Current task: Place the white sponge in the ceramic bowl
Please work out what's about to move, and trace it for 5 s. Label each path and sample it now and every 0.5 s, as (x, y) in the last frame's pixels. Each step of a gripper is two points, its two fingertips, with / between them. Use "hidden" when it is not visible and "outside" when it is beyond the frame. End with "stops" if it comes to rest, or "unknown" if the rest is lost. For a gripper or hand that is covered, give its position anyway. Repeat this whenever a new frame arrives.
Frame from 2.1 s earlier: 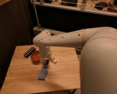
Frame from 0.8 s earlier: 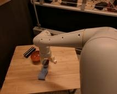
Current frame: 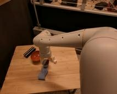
robot's right gripper: (41, 62)/(53, 61) (40, 63)/(52, 62) (36, 70)/(48, 70) (36, 70)/(48, 70) (36, 71)/(47, 70) (35, 71)/(46, 69) (38, 72)/(48, 70) (38, 72)/(48, 71) (38, 72)/(48, 71) (35, 73)/(45, 70) (37, 73)/(48, 70)

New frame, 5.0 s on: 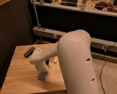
bluish-white sponge: (43, 74) (43, 75) (43, 75) (43, 75) (43, 75) (43, 75) (43, 75) (40, 72) (32, 67) (31, 58) (33, 52)
robot's right gripper: (37, 73)/(48, 70) (39, 71)/(49, 70) (38, 70)/(48, 69) (39, 70)/(49, 70) (39, 70)/(49, 70) (37, 73)/(47, 72) (40, 74)/(48, 72) (39, 73)/(40, 73) (31, 68)/(31, 68) (32, 57)/(33, 57) (34, 49)/(35, 49)

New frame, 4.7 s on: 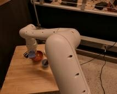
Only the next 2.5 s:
bluish-white sponge: (32, 54) (33, 51) (34, 53) (36, 55) (37, 56) (38, 56)
robot's right gripper: (33, 53)/(34, 53) (34, 50)/(35, 50) (33, 52)/(37, 52) (31, 54)/(41, 52) (30, 55)/(40, 54) (28, 55)/(39, 54)

